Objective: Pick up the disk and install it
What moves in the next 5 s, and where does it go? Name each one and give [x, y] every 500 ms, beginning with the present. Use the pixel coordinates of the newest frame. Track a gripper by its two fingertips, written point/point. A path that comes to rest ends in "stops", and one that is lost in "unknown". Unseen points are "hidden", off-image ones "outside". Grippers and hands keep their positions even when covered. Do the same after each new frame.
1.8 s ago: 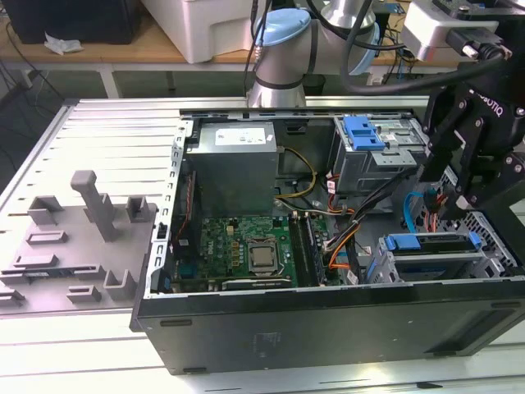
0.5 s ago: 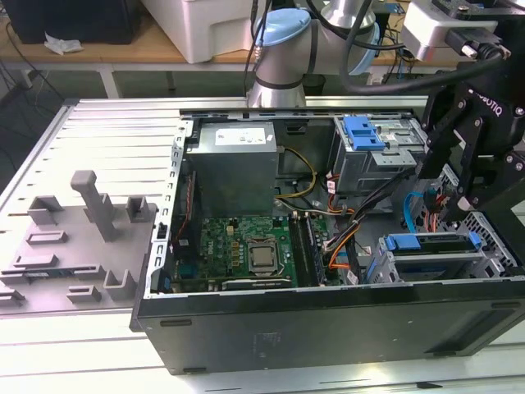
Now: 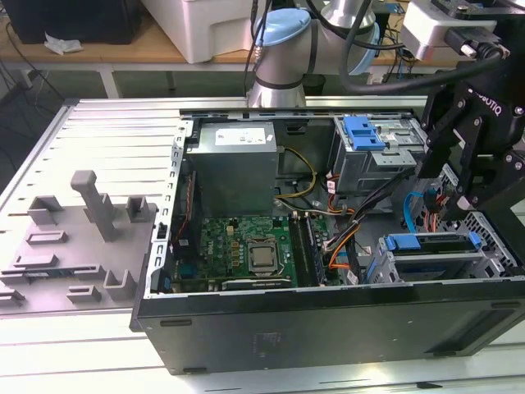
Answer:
gripper: [429, 175]/[451, 212] [428, 175]/[451, 212] [429, 174]/[451, 210] [431, 169]/[454, 203] [435, 165]/[458, 199] [438, 165]/[457, 193] [442, 164]/[458, 186] [449, 161]/[465, 183] [451, 160]/[468, 181] [450, 156]/[466, 176] [451, 156]/[467, 175]

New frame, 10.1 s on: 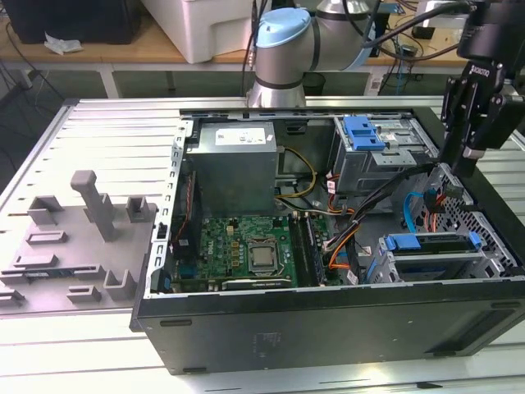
gripper: [450, 158]/[462, 170] [450, 156]/[462, 167] [449, 161]/[462, 171] [446, 163]/[457, 174] [449, 164]/[460, 173] [450, 166]/[461, 174] [448, 168]/[459, 176] [447, 170]/[459, 178] [447, 172]/[459, 181] [448, 175]/[459, 183] [448, 177]/[460, 186]

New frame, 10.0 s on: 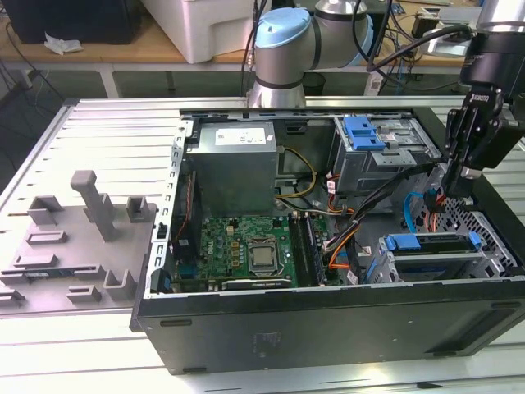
gripper: [454, 186]/[461, 191] [453, 186]/[461, 191] [454, 186]/[460, 191] [456, 187]/[458, 189] [455, 188]/[458, 189] [455, 188]/[458, 189] [455, 188]/[458, 189] [455, 188]/[457, 189] [455, 186]/[457, 188] [451, 186]/[453, 188] [450, 184]/[452, 185]

